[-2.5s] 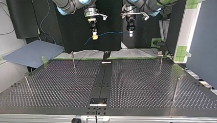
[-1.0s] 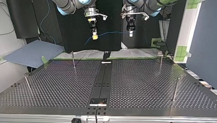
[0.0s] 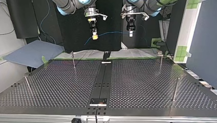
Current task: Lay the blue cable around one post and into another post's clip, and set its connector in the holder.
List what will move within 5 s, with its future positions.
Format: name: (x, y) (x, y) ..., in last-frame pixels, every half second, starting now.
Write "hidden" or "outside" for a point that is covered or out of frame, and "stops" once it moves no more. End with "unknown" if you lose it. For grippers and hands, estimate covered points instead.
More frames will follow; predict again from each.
blue cable: (122, 33) (123, 31) (123, 30) (124, 29) (123, 29) (122, 32) (121, 34) (120, 39) (120, 42) (125, 45) (130, 49)
robot's left gripper: (131, 36) (131, 36) (131, 36) (132, 30) (131, 30) (129, 35) (134, 37) (138, 43) (150, 48) (162, 51) (172, 56)
robot's right gripper: (95, 37) (95, 37) (95, 37) (99, 36) (97, 36) (96, 38) (92, 37) (91, 43) (86, 45) (93, 49) (95, 52)

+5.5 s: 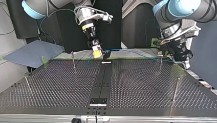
blue cable: (136, 53) (143, 61) (148, 68) (150, 72) (150, 73) (149, 76) (146, 78) (143, 80) (141, 82) (141, 80) (137, 79)
robot's left gripper: (187, 66) (193, 77) (208, 90) (212, 94) (201, 95) (195, 95) (192, 94) (186, 92) (183, 92) stops
robot's right gripper: (98, 54) (103, 57) (105, 62) (107, 66) (109, 69) (107, 72) (103, 74) (100, 76) (93, 75) (88, 68) (81, 64)

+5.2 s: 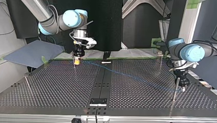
blue cable: (136, 78) (134, 73) (132, 68) (130, 64) (129, 63) (127, 62) (124, 63) (122, 64) (121, 64) stops
robot's right gripper: (79, 62) (79, 56) (79, 46) (78, 36) (72, 29) (70, 29) (64, 33) (57, 32) (57, 33) (56, 37) (52, 41)

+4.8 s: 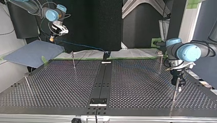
robot's left gripper: (179, 90) (179, 90) (179, 90) (179, 90) (179, 90) (178, 90) (176, 90) (179, 87) (179, 87) (179, 83) (181, 79)
robot's right gripper: (54, 39) (51, 45) (52, 47) (55, 45) (56, 45) (58, 44) stops

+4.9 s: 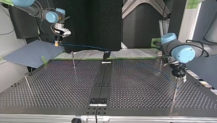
robot's left gripper: (181, 80) (182, 80) (182, 77) (186, 68) (197, 76) (200, 82) (194, 75) (186, 68) (184, 66) stops

